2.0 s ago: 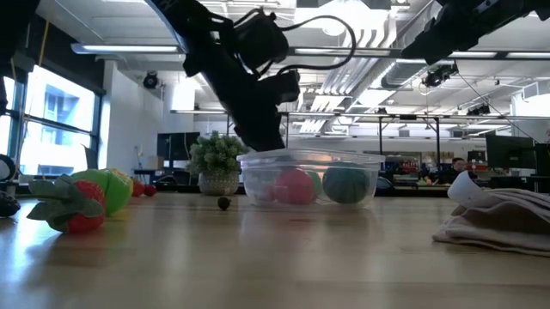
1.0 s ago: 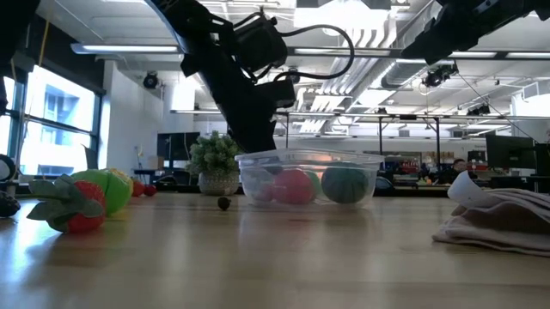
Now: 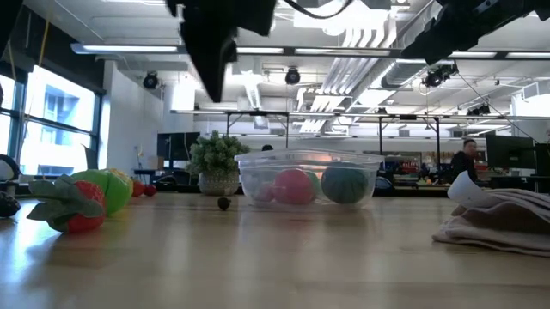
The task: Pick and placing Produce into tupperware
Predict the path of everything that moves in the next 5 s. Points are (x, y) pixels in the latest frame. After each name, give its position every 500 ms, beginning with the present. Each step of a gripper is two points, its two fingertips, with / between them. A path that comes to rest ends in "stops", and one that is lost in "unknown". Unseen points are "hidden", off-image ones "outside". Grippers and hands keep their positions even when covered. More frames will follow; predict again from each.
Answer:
robot's left gripper: (217, 103)/(214, 100) (178, 98)/(173, 94) (188, 138)/(182, 135) (212, 180)/(208, 180) (214, 193)/(209, 195) (218, 191)/(214, 192) (230, 195)/(224, 197) (228, 206)/(222, 211) stops

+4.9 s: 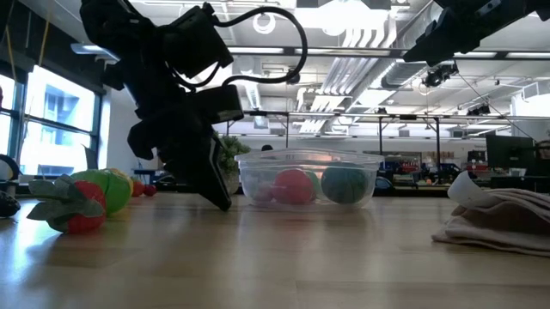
small dark berry: (223, 203) (231, 193) (266, 143) (299, 100) (276, 159) (270, 172) (269, 173) hidden hidden hidden hidden
robot's left gripper: (226, 209)/(224, 209) (230, 205)/(228, 205) (273, 145)/(272, 143) (305, 106)/(306, 105) (279, 174)/(280, 173) (272, 179)/(273, 178) (273, 178)/(273, 178) (273, 178)/(274, 178) (276, 167)/(279, 163) (262, 111)/(264, 104) (209, 61)/(213, 54)

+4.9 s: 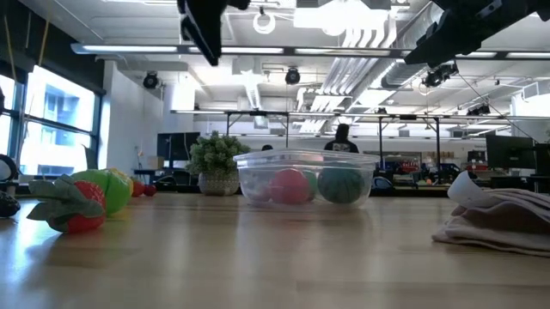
robot's left gripper: (215, 65)/(217, 59) (163, 96)/(174, 94) (125, 148)/(141, 147) (124, 165)/(140, 165) (124, 178)/(140, 179) (124, 189)/(140, 191) (125, 188)/(148, 191) (128, 188)/(149, 190) (121, 193)/(141, 196) (126, 193)/(146, 196) (126, 193)/(146, 196)

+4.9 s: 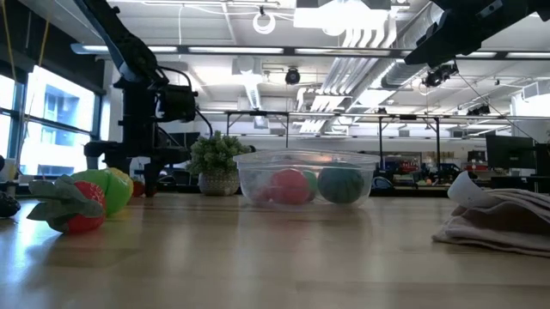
small red strawberry: (135, 188) (135, 188) (138, 189) (141, 189) (144, 190) stops
robot's left gripper: (126, 193)/(147, 196) (127, 194)/(146, 196) (130, 194)/(144, 196) (126, 194)/(141, 196) (135, 181)/(149, 182) (138, 176)/(150, 179) (142, 177)/(152, 180) (138, 188)/(147, 192) (147, 193)/(156, 198) stops

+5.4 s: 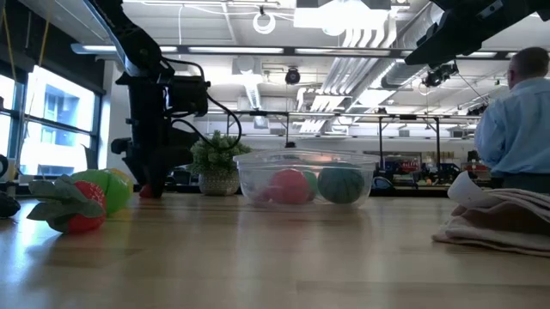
small red strawberry: (149, 190) (149, 190) (153, 190) (180, 170) (233, 94) (267, 87) (278, 144) (283, 167) (280, 173) hidden hidden
robot's left gripper: (147, 194)/(156, 198) (147, 194)/(156, 199) (153, 194)/(161, 198) (172, 182)/(180, 181) (243, 105)/(247, 95) (279, 76)/(282, 64) (282, 148)/(286, 145) (286, 164)/(290, 165) (283, 172)/(287, 174) (288, 158)/(295, 158) (257, 120)/(262, 117)

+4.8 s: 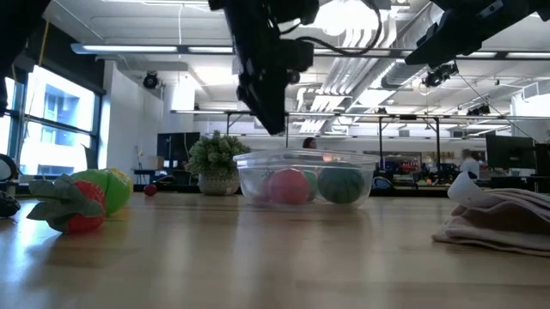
robot's left gripper: (274, 134)/(281, 132) (212, 107)/(216, 108) (156, 135)/(161, 136) (144, 153)/(152, 152) (144, 182)/(148, 183) (144, 183)/(150, 185) (147, 186)/(155, 188) (146, 190)/(155, 193) (145, 191)/(155, 193) (148, 191)/(153, 193) (151, 191)/(155, 192)

